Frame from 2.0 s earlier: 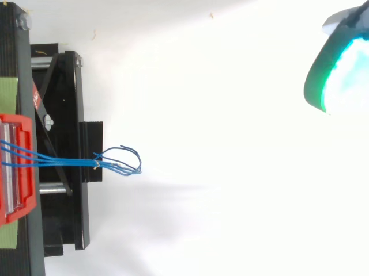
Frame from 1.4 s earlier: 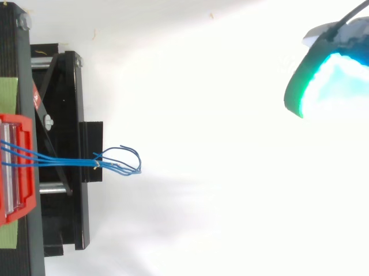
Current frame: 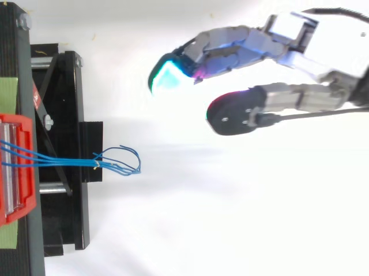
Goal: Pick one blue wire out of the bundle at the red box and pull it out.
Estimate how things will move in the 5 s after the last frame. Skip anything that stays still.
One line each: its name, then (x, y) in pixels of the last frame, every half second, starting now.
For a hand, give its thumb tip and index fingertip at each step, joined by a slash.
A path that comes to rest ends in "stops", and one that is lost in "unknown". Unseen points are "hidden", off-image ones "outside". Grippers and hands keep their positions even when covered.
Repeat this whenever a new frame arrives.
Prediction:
blue wire: (84, 160) (84, 160) (84, 161) (85, 161) (87, 162) (88, 164) (90, 168) (91, 171) (93, 180) (96, 189) (101, 190)
blue wire: (82, 162) (82, 162) (83, 162) (84, 163) (85, 164) (87, 166) (89, 171) (90, 173) (91, 182) (95, 192) (100, 193)
blue wire: (81, 164) (81, 164) (82, 165) (83, 165) (84, 166) (86, 168) (88, 172) (89, 175) (90, 185) (93, 195) (99, 196)
robot hand with glowing fingertips: (209, 106)/(161, 97) (148, 124)/(120, 115) (131, 146)/(109, 134) (124, 163)/(104, 148) (117, 181)/(99, 161) (111, 193)/(96, 173) (106, 186)/(96, 179) (100, 186)/(93, 183) (94, 195)/(87, 193) (96, 205)/(89, 204) (106, 207)/(101, 207)

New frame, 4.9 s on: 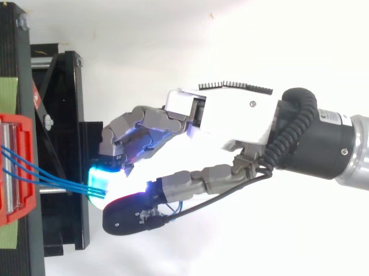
blue wire: (100, 190) (104, 191) (104, 191) (104, 191) (104, 191) (103, 192) (103, 192) (101, 194) (100, 196) (102, 198) (104, 197)
blue wire: (99, 193) (103, 194) (103, 194) (103, 194) (103, 194) (102, 195) (102, 195) (100, 196) (98, 198) (101, 201) (103, 200)
blue wire: (98, 196) (101, 197) (101, 198) (101, 198) (101, 198) (101, 198) (101, 199) (99, 201) (97, 204) (100, 206) (101, 205)
robot hand with glowing fingertips: (105, 206)/(100, 206) (108, 211)/(103, 208) (114, 222)/(103, 209) (111, 217)/(103, 209) (108, 212)/(103, 209) (106, 211)/(103, 210) (106, 211)/(102, 210) (108, 217)/(101, 211) (112, 228)/(100, 213) (102, 215)/(102, 216) (110, 225)/(105, 215)

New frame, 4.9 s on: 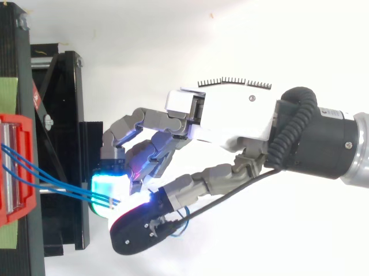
blue wire: (104, 197) (104, 198) (104, 199) (105, 200) (106, 199) (107, 196) (115, 191) (113, 186) stops
blue wire: (103, 200) (103, 201) (103, 203) (104, 206) (104, 206) (105, 206) (114, 201) (112, 198) (111, 198) (111, 200) (112, 203)
blue wire: (101, 205) (101, 205) (102, 207) (103, 209) (103, 209) (104, 210) (113, 206) (111, 202) (110, 202) (110, 205) (111, 207)
robot hand with glowing fingertips: (111, 227)/(105, 215) (107, 218)/(107, 217) (107, 218)/(109, 219) (113, 227)/(110, 220) (115, 226)/(110, 219) (115, 222)/(110, 219) (131, 221)/(128, 217) (133, 218)/(125, 212) (135, 209)/(125, 208) (135, 213)/(126, 209) (136, 218)/(127, 211)

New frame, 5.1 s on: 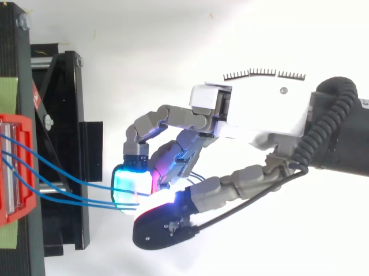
blue wire: (113, 189) (113, 185) (113, 180) (114, 177) (115, 177) (116, 178) (114, 179) stops
blue wire: (112, 204) (112, 201) (112, 198) (113, 196) (114, 197) (115, 198) (113, 201) (113, 201) (114, 202) (113, 205) (113, 208)
robot hand with glowing fingertips: (136, 219)/(127, 212) (132, 210)/(126, 211) (129, 202)/(126, 210) (120, 192)/(126, 209) (129, 217)/(127, 211) (130, 214)/(127, 212) (135, 216)/(125, 213) (130, 211)/(125, 213) (129, 220)/(125, 214) (138, 223)/(126, 216) (146, 227)/(125, 217)

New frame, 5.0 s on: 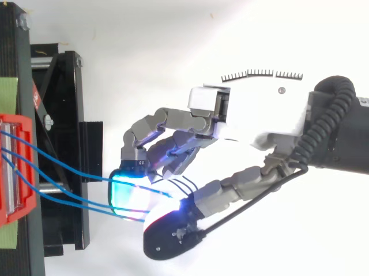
blue wire: (114, 181) (117, 179) (117, 179) (116, 180) (117, 180) (117, 178) (117, 177) (116, 176) (115, 176) (115, 170) (118, 159)
blue wire: (113, 208) (115, 203) (115, 209) (105, 211) (101, 212) (104, 218) (103, 214) (101, 208) (100, 201) (98, 196) (88, 187)
blue wire: (112, 214) (115, 221) (114, 225) (86, 212) (68, 204) (67, 206) (67, 203) (67, 199) (67, 195) (67, 191) (66, 184)
robot hand with glowing fingertips: (146, 227)/(125, 217) (134, 221)/(134, 220) (139, 232)/(138, 221) (138, 234)/(138, 222) (130, 219)/(138, 221) (124, 202)/(138, 219) (122, 192)/(139, 215) (121, 185)/(142, 212) (120, 177)/(144, 208) (117, 172)/(141, 200) (110, 165)/(133, 186)

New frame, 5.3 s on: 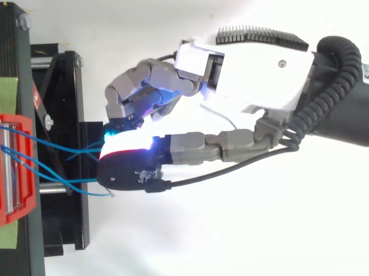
blue wire: (121, 147) (118, 145) (119, 145) (120, 142) (121, 140) (121, 140) (121, 138) stops
robot hand with glowing fingertips: (101, 158)/(123, 172) (101, 156)/(122, 168) (101, 157)/(120, 167) (109, 171)/(120, 169) (110, 175)/(122, 170) (105, 159)/(123, 169) (102, 150)/(123, 167) (100, 144)/(123, 165) (104, 158)/(122, 165) (100, 143)/(123, 164) (106, 160)/(125, 163)

